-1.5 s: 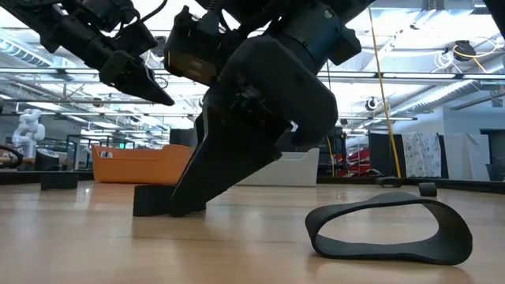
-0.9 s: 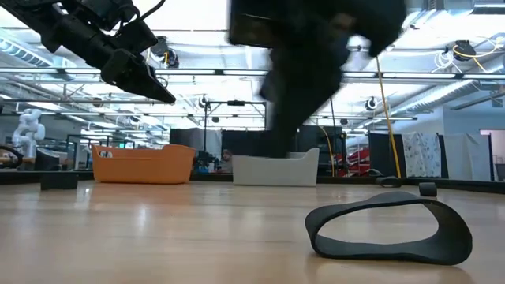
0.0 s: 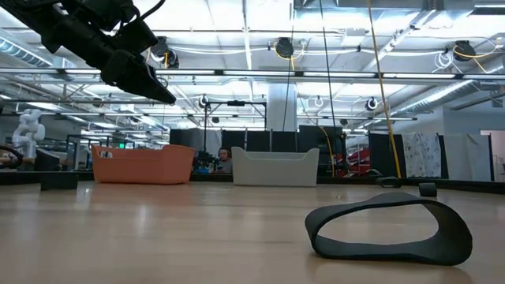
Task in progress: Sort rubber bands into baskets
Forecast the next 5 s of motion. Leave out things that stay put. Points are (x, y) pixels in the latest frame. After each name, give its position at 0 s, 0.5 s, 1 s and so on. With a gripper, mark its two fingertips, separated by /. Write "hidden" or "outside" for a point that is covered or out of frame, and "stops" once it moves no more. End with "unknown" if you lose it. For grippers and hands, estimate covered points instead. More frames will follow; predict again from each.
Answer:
black rubber band: (389, 181) (389, 181) (389, 181) (389, 181) (389, 181) (389, 181) (386, 181) (381, 181) (377, 181) stops
robot's right gripper: outside outside outside (448, 64)/(452, 66) (385, 138)/(393, 136) (378, 176)/(393, 174) (384, 187)/(397, 182) (381, 162)/(381, 162) (356, 135)/(358, 135) (365, 174)/(380, 170) (372, 190)/(386, 188)

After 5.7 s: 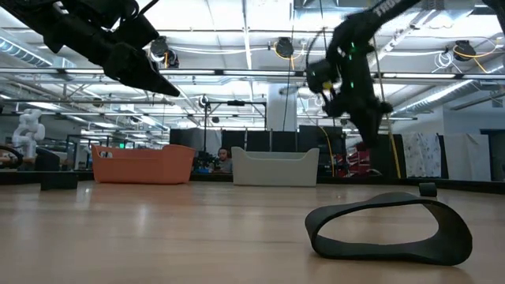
black rubber band: (367, 144) (397, 63) (475, 50) hidden hidden hidden hidden hidden hidden hidden hidden
black rubber band: (59, 181) (59, 181) (59, 181) (59, 181) (59, 181) (60, 182) (65, 182) (71, 181) hidden (247, 2) hidden
robot's left gripper: (179, 94)/(176, 93) (179, 94)/(176, 93) (178, 93)/(176, 92) (165, 74)/(156, 65) (115, 91)/(105, 78) (58, 173)/(62, 171) (68, 168)/(71, 168) (66, 188)/(65, 190) (178, 14)/(178, 13) outside outside
robot's right gripper: (373, 149)/(373, 149) (392, 72)/(392, 72) outside outside outside outside outside outside outside outside outside

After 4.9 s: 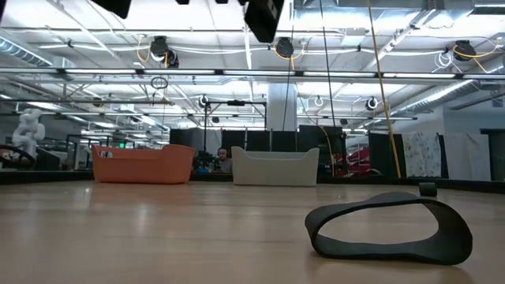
robot's left gripper: outside outside outside outside (310, 49)/(303, 21) (109, 125)/(69, 119) (8, 149)/outside outside outside outside outside
robot's right gripper: outside outside/(368, 8) outside/(362, 2) outside outside outside outside outside outside outside outside

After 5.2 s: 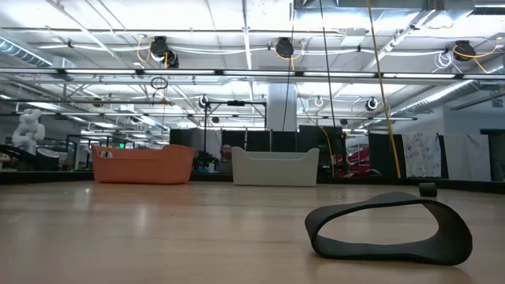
robot's left gripper: outside outside outside outside outside outside outside (214, 44)/(214, 44) (135, 138)/(135, 138) (174, 50)/(172, 49) (306, 82)/(289, 50)

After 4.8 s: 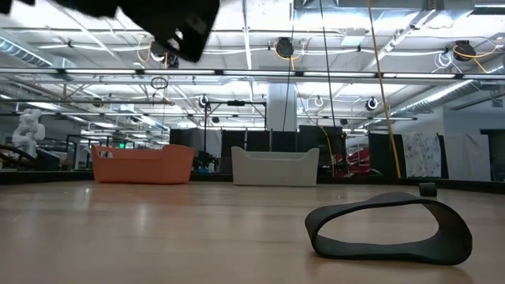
black rubber band: (389, 229) (389, 229) (389, 229) (386, 149) (382, 70) (376, 32) (373, 44) (388, 43) hidden hidden hidden
robot's left gripper: outside (358, 168)/(365, 170) (344, 233)/(349, 260) (339, 239)/(338, 242) (340, 31)/(340, 31) (339, 41)/(339, 41) (338, 57)/(338, 57) (338, 59)/(336, 51) (247, 107)/(230, 105) (202, 82)/(186, 74) (208, 72)/(191, 60)
robot's right gripper: outside outside outside outside outside outside (391, 1)/(373, 43) (379, 44)/(378, 46) (503, 13)/(503, 13) outside outside

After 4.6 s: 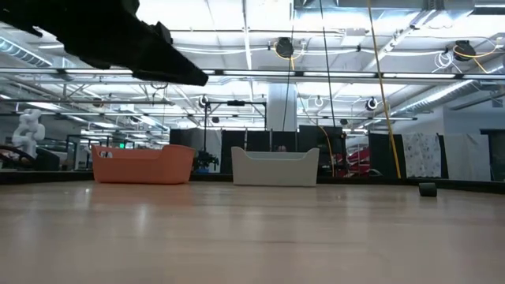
black rubber band: (428, 189) (428, 189) (428, 189) (428, 189) (428, 189) (428, 189) (433, 179) (442, 162) (451, 144) (488, 114) hidden
robot's left gripper: (204, 78)/(188, 68) (207, 72)/(190, 60) (206, 70)/(187, 57) (202, 70)/(178, 55) (208, 82)/(186, 69) (207, 76)/(182, 56) (204, 76)/(177, 55) (204, 76)/(177, 55) (188, 80)/(157, 59) (162, 44)/(134, 25) (144, 19)/outside
robot's right gripper: outside outside outside (444, 103)/(452, 107) (428, 162)/(444, 162) (410, 169)/(435, 169) (423, 196)/(444, 191) (442, 192)/(443, 192) (462, 154)/(462, 154) outside outside

